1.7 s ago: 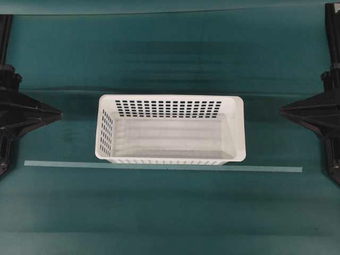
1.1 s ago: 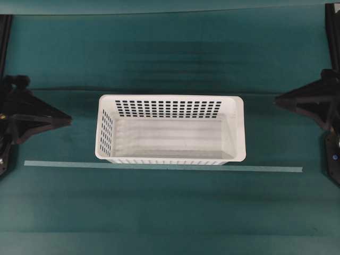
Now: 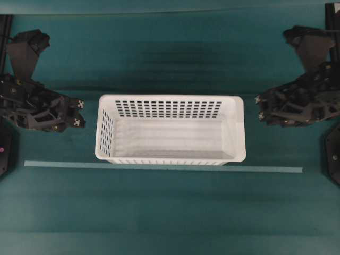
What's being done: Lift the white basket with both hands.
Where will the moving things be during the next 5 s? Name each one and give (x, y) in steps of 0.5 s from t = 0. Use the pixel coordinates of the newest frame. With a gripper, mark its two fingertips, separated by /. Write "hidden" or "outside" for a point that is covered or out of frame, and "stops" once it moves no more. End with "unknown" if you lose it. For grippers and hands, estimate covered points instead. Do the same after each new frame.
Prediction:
white plastic basket: (171, 129) (171, 129) (171, 129) (171, 129) (171, 129) (171, 129) (171, 129) (172, 129) (171, 126) (168, 113) (171, 92)
robot's left gripper: (89, 122)/(89, 122) (86, 124)/(90, 124) (74, 126)/(103, 123) (81, 128)/(111, 125) (103, 135)/(132, 133) (107, 136)/(136, 134) (120, 135)/(126, 134) (121, 135)/(127, 134) (120, 134)/(126, 133) (107, 119)/(114, 118) (102, 97)/(110, 96)
robot's right gripper: (264, 122)/(265, 122) (256, 120)/(257, 120) (232, 115)/(256, 115) (221, 126)/(253, 129) (213, 137)/(245, 138) (208, 135)/(238, 137) (221, 137)/(227, 137) (221, 136)/(227, 137) (218, 134)/(224, 135) (222, 124)/(229, 124) (233, 107)/(241, 107)

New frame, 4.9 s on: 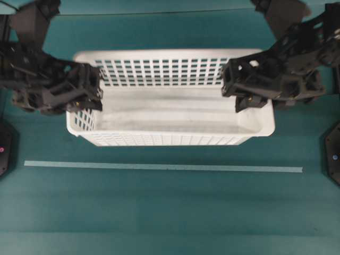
white plastic basket: (171, 97) (171, 73) (171, 57) (172, 51) (173, 45) (175, 69) (176, 93) (175, 112) (169, 122) (168, 126) (169, 129)
robot's left gripper: (105, 103)/(111, 102) (90, 72)/(97, 70) (81, 46)/(88, 43) (81, 42)/(88, 39) (82, 46)/(90, 44) (98, 74)/(105, 73) (114, 107)/(120, 107) (118, 115)/(124, 115) (115, 124)/(121, 124) (119, 124)/(125, 124) (119, 129)/(125, 129)
robot's right gripper: (230, 111)/(238, 111) (238, 87)/(247, 88) (246, 65)/(255, 67) (249, 59)/(258, 61) (249, 60)/(258, 61) (250, 83)/(259, 83) (235, 110)/(242, 109) (231, 123)/(238, 123) (217, 131)/(224, 131) (215, 137)/(222, 136) (216, 142)/(223, 141)

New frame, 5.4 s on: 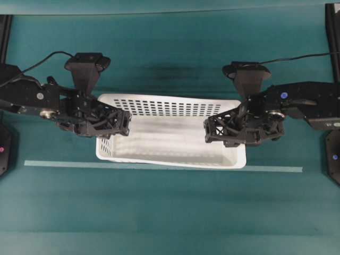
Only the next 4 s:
robot's left gripper: (121, 130)/(126, 131) (121, 131)/(126, 131) (121, 131)/(126, 132) (113, 129)/(142, 133) (102, 130)/(131, 134) (102, 128)/(131, 132) (88, 125)/(116, 129) (55, 107)/(65, 113) (41, 98)/(32, 125)
robot's right gripper: (219, 143)/(225, 143) (217, 144)/(224, 143) (213, 142)/(223, 142) (199, 141)/(228, 138) (207, 138)/(236, 137) (210, 132)/(240, 132) (226, 117)/(254, 117) (270, 113)/(276, 97) (296, 131)/(287, 92)

